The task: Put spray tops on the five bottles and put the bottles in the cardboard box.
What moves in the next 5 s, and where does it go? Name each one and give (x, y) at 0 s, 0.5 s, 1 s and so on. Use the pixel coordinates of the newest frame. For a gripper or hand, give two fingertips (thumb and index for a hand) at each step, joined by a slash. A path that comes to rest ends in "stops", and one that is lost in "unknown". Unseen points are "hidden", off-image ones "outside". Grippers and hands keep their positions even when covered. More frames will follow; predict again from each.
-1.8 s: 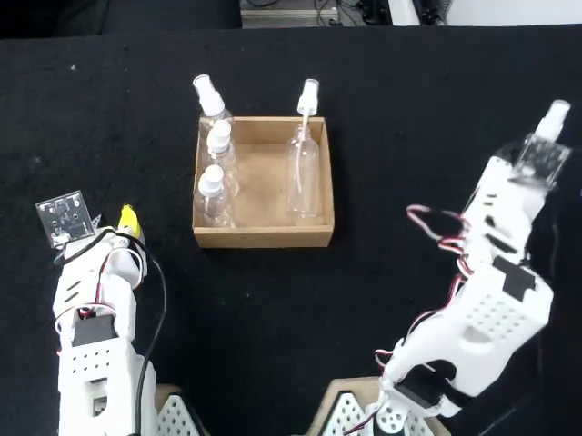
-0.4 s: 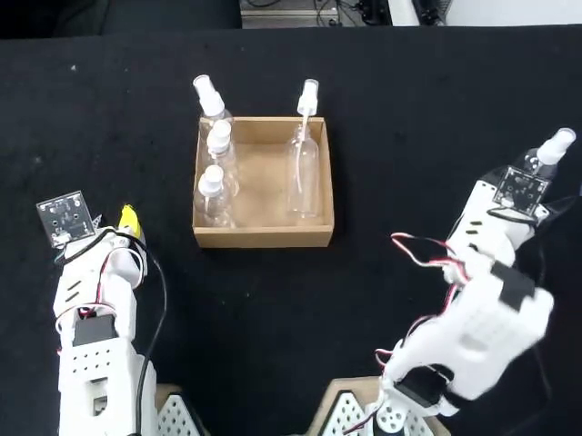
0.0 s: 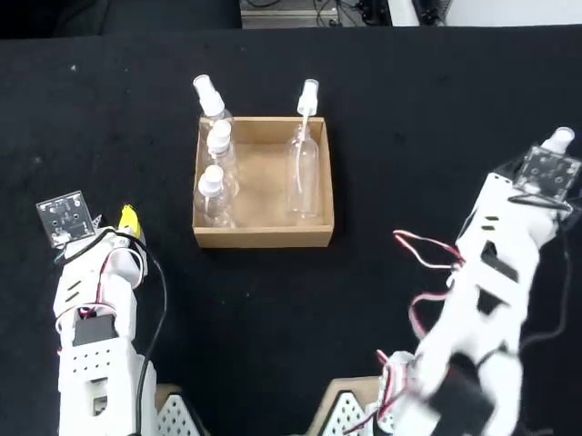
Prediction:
clear plastic bottle: (303, 173) (303, 173) (303, 173) (303, 173) (303, 173) (304, 174) (303, 174) (308, 172) (315, 159) (356, 159) (419, 170)
white spray top with tube: (306, 118) (306, 118) hidden hidden hidden (308, 118) hidden hidden (298, 108) stops
right gripper: (512, 163)/(578, 196) (408, 164)/(469, 170) (292, 160)/(333, 148) (287, 158)/(331, 147) (286, 158)/(330, 147) (287, 170)/(326, 160) (287, 173)/(320, 166) (292, 168)/(324, 162) (300, 160)/(331, 153) (341, 161)/(373, 159) (403, 168)/(436, 176)

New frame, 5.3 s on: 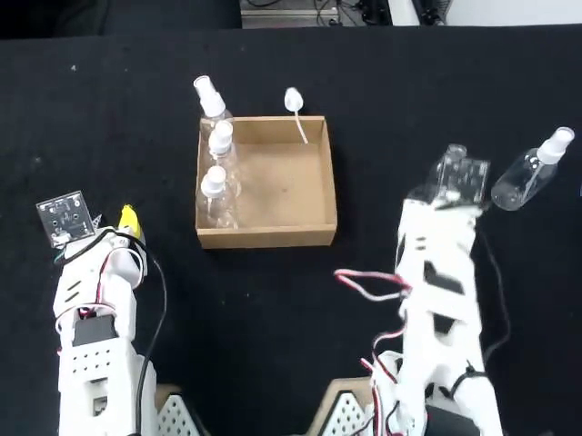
clear plastic bottle: (439, 183) (442, 199) (447, 209) hidden (450, 205) stops
white spray top with tube: (296, 109) (296, 109) (296, 109) (296, 109) (296, 109) (296, 109) (296, 109) (296, 109) (294, 109) (303, 108) (310, 108)
right gripper: (419, 186)/(451, 198) (419, 200)/(462, 216) (419, 211)/(481, 228) (429, 190)/(491, 203) (380, 152)/(425, 152) (321, 136)/(359, 129) (299, 136)/(327, 128) (302, 135)/(316, 131) (301, 135)/(309, 132) (339, 131)/(346, 130) (360, 127)/(372, 126)

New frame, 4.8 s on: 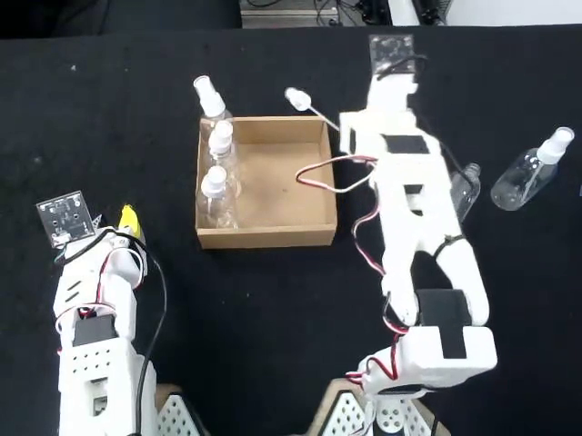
white spray top with tube: (310, 108) (310, 108) (310, 108) (314, 117) (317, 123) (317, 123) (317, 123) (316, 123) (323, 118) stops
right gripper: (367, 128)/(376, 128) (348, 124)/(366, 124) (337, 129)/(353, 126) (358, 133)/(368, 132) (365, 139)/(382, 138) (357, 147)/(380, 143) (351, 157)/(373, 149) (348, 158)/(357, 154) (380, 158)/(393, 153) (352, 157)/(373, 149) (358, 158)/(370, 152)

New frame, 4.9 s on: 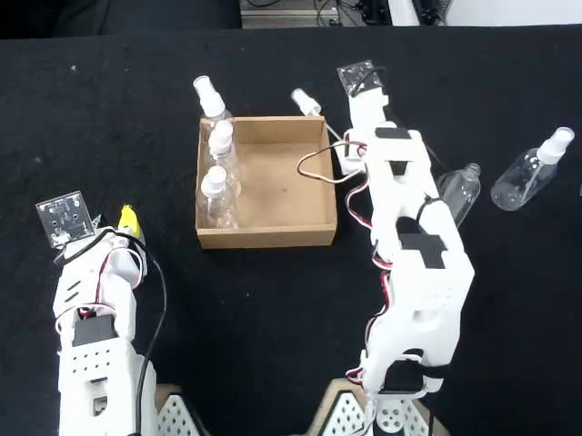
white spray top with tube: (320, 119) (325, 119) (338, 117) (364, 112) (389, 107) (395, 108) (396, 109) (396, 109) (394, 109) stops
right gripper: (349, 158)/(361, 152) (395, 159)/(405, 156) (423, 156)/(433, 155) (427, 147)/(435, 146) (430, 137)/(438, 138) (441, 145)/(452, 146) (412, 120)/(432, 118) (386, 109)/(412, 103) (381, 107)/(404, 99) (382, 109)/(394, 104) (398, 122)/(407, 118)
human hand: outside outside outside outside (553, 434)/(543, 432) outside (466, 409)/(430, 373) (442, 396)/(412, 334) (436, 402)/(412, 346) (453, 420)/(438, 382) (502, 433)/(491, 424)

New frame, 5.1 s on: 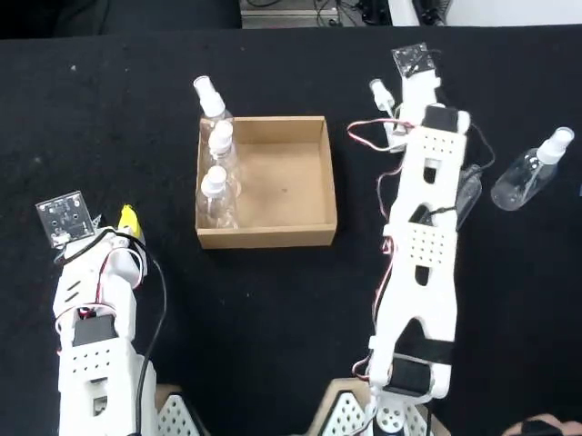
white spray top with tube: (390, 111) (390, 111) hidden hidden (398, 113) (398, 113) (395, 113) (314, 116) stops
right gripper: (402, 124)/(411, 122) (419, 90)/(437, 90) (379, 97)/(404, 93) (384, 108)/(397, 104) (405, 118)/(416, 115) (417, 93)/(434, 93) (406, 111)/(416, 109) (393, 126)/(403, 124) (359, 115)/(379, 104) (350, 135)/(370, 120) (347, 144)/(367, 129)
human hand: (514, 434)/(502, 432) (456, 396)/(451, 352) (415, 389)/(393, 368) (431, 412)/(399, 383) (478, 426)/(458, 391) (461, 395)/(458, 343) (445, 429)/(417, 389) (441, 434)/(416, 411) outside outside outside

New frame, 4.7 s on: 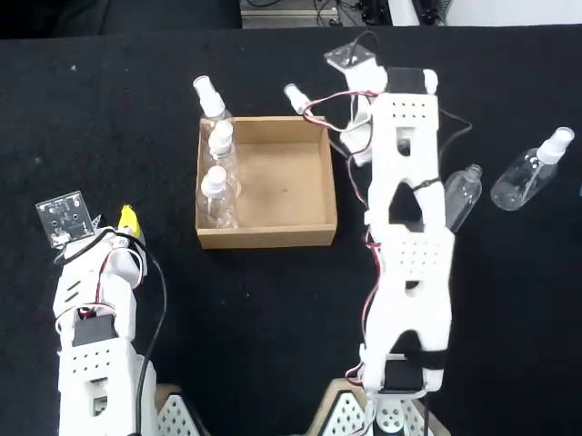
white spray top with tube: (311, 115) (311, 115) (311, 115) (311, 115) (312, 115) (313, 113) (317, 110) (321, 109) stops
right gripper: (352, 145)/(372, 130) (343, 144)/(364, 128) (336, 143)/(356, 127) (334, 144)/(351, 130) (342, 148)/(354, 138) (351, 147)/(362, 139) (360, 140)/(377, 127) (353, 136)/(367, 125) (368, 133)/(378, 126) (376, 128)/(392, 118) (340, 128)/(360, 114)
human hand: outside outside outside outside outside (476, 434)/(465, 433) (417, 434)/(401, 433) (423, 434)/(412, 429) (444, 434)/(433, 428) (398, 433)/(366, 417) (402, 431)/(393, 411)

